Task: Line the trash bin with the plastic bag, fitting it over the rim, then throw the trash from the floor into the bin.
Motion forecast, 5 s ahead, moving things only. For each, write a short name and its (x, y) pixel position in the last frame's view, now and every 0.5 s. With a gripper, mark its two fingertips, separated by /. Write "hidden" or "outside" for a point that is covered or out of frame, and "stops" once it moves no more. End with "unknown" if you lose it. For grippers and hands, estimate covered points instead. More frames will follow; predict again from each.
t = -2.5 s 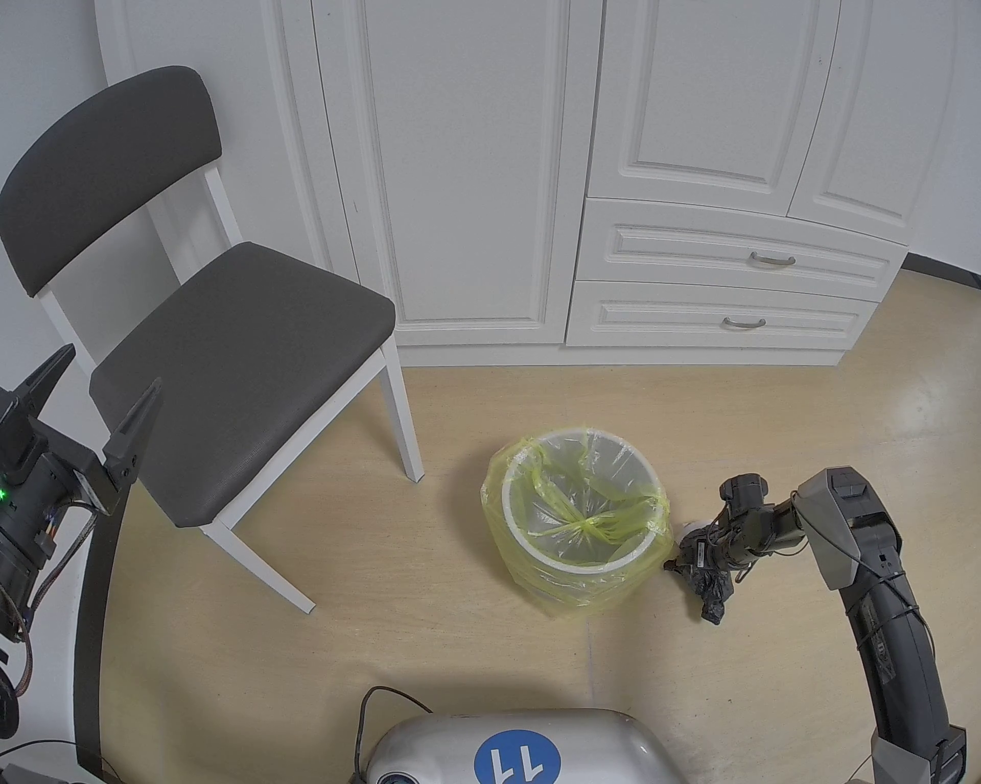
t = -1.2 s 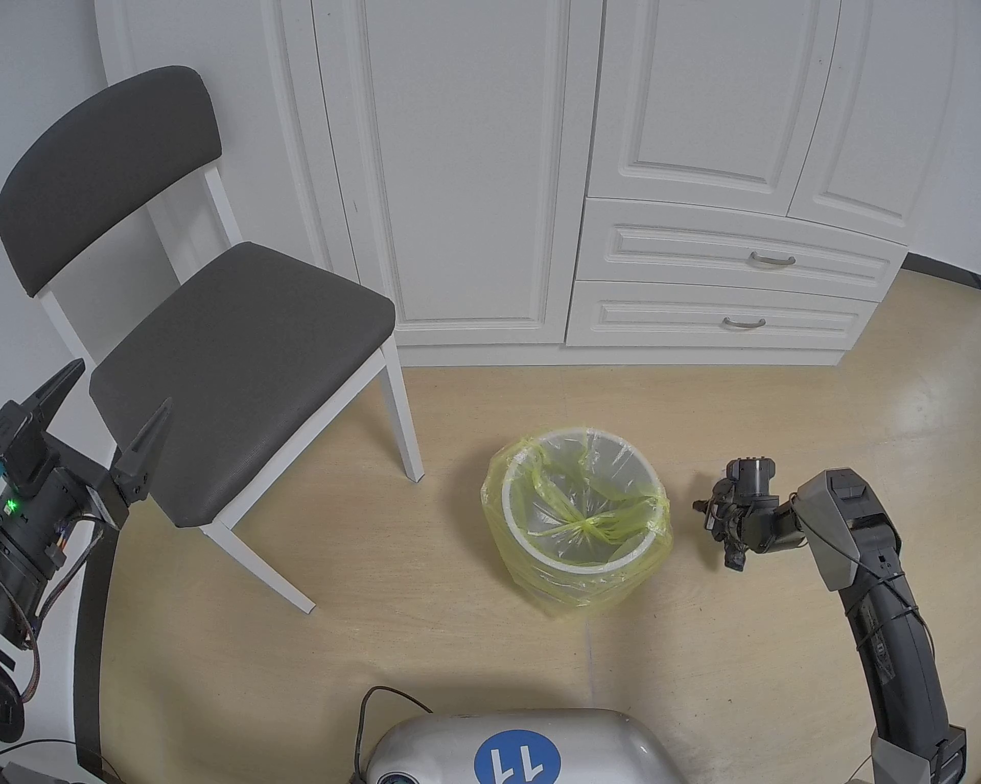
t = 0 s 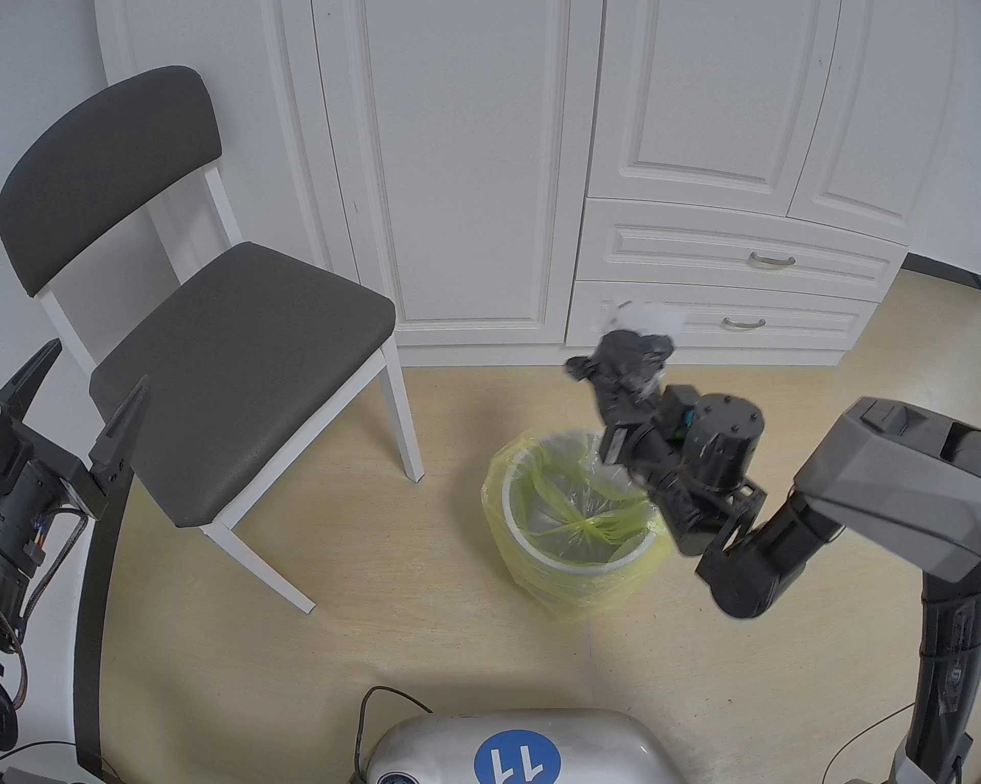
yellow plastic bag: (576, 519) (576, 519) (576, 519) (576, 518) (577, 515) (580, 509) (583, 502) (584, 503) (587, 504) (587, 502) (584, 510)
crumpled black and white wrapper: (627, 354) (605, 403) (584, 453) (581, 479) (581, 497) (579, 509) (579, 522) stops
robot's left gripper: (59, 348)/(143, 384) (59, 349)/(144, 385) (72, 358)/(159, 399) (75, 360)/(161, 402) (75, 359)/(161, 401) (77, 361)/(163, 403) (78, 362)/(165, 404) (80, 364)/(166, 406) (85, 370)/(172, 413) (93, 375)/(179, 419) (109, 384)/(196, 432)
robot's right gripper: (627, 392)/(632, 392) (533, 475)/(538, 475) (575, 483)/(579, 483) (576, 511)/(581, 511) (548, 512)/(607, 510) (551, 499)/(615, 487) (547, 492)/(614, 475) (592, 503)/(659, 486) (711, 502)/(765, 482) (674, 496)/(726, 499) (666, 524)/(718, 535)

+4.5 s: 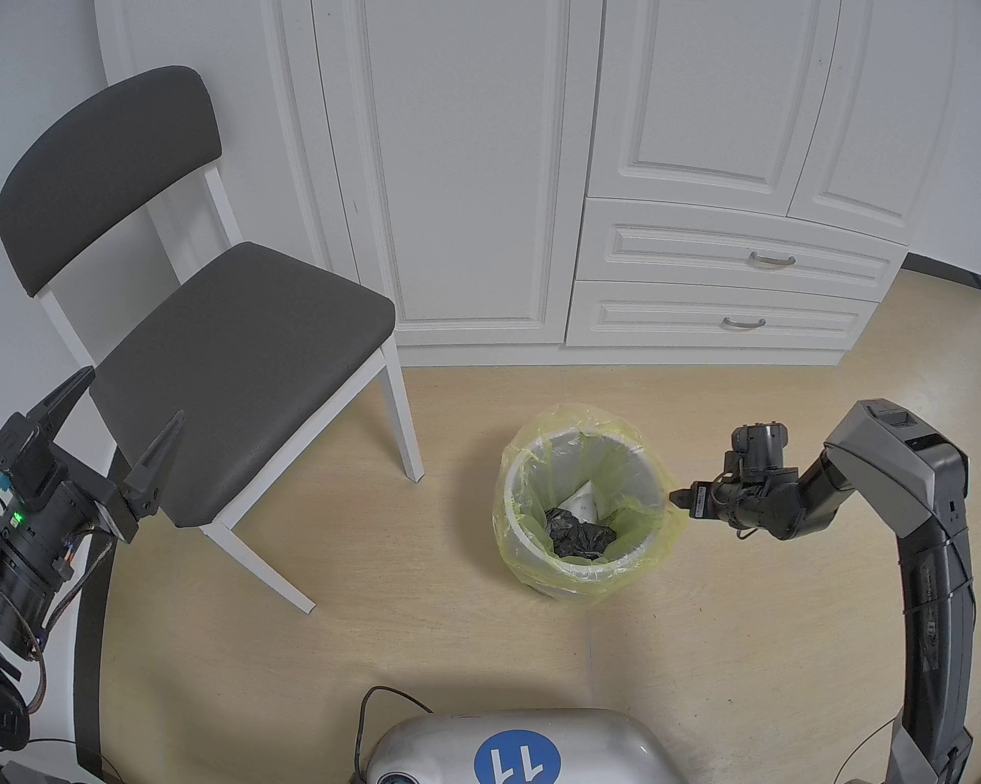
robot's left gripper: (93, 375)/(179, 419) (109, 384)/(196, 432) (130, 393)/(217, 442) (136, 394)/(224, 445) (110, 375)/(201, 427) (56, 349)/(145, 397) (36, 360)/(116, 385) (38, 326)/(115, 333) (52, 330)/(125, 326) outside/(56, 344) outside
robot's right gripper: (674, 496)/(726, 499) (666, 524)/(718, 535) (668, 512)/(716, 532) (677, 490)/(717, 517) (719, 515)/(758, 538) (794, 417)/(840, 434) (893, 395)/(953, 381) (931, 334)/outside (943, 320)/outside outside outside

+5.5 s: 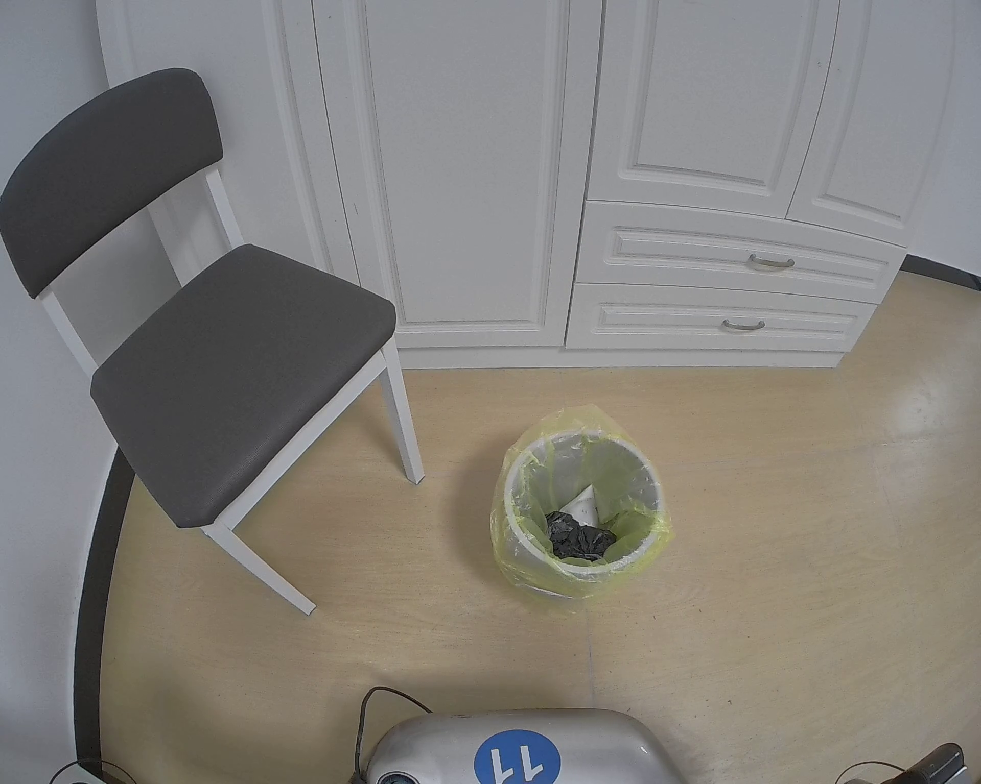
robot's left gripper: outside outside outside outside outside outside/(20, 627) (20, 638)/(99, 682) (49, 662)/(124, 703) stops
robot's right gripper: outside outside outside outside outside outside outside outside outside (946, 633)/outside (923, 656)/outside

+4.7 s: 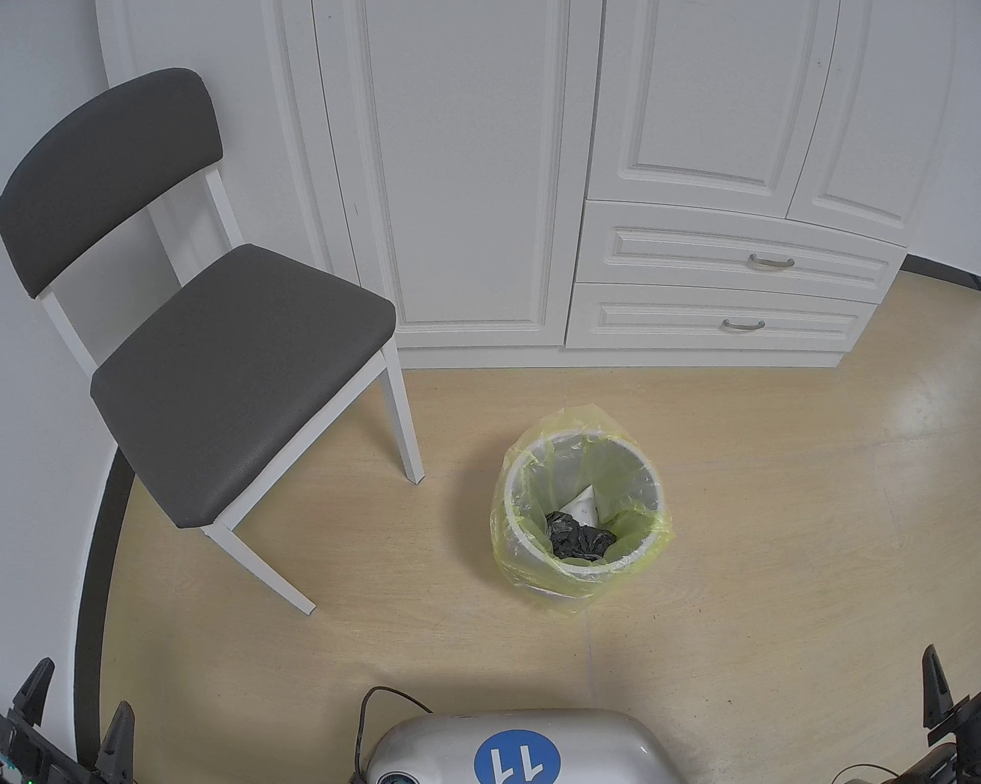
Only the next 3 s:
robot's right gripper: (930, 648)/outside (919, 660)/(977, 619) (914, 666)/(970, 624) (912, 668)/(966, 632) stops

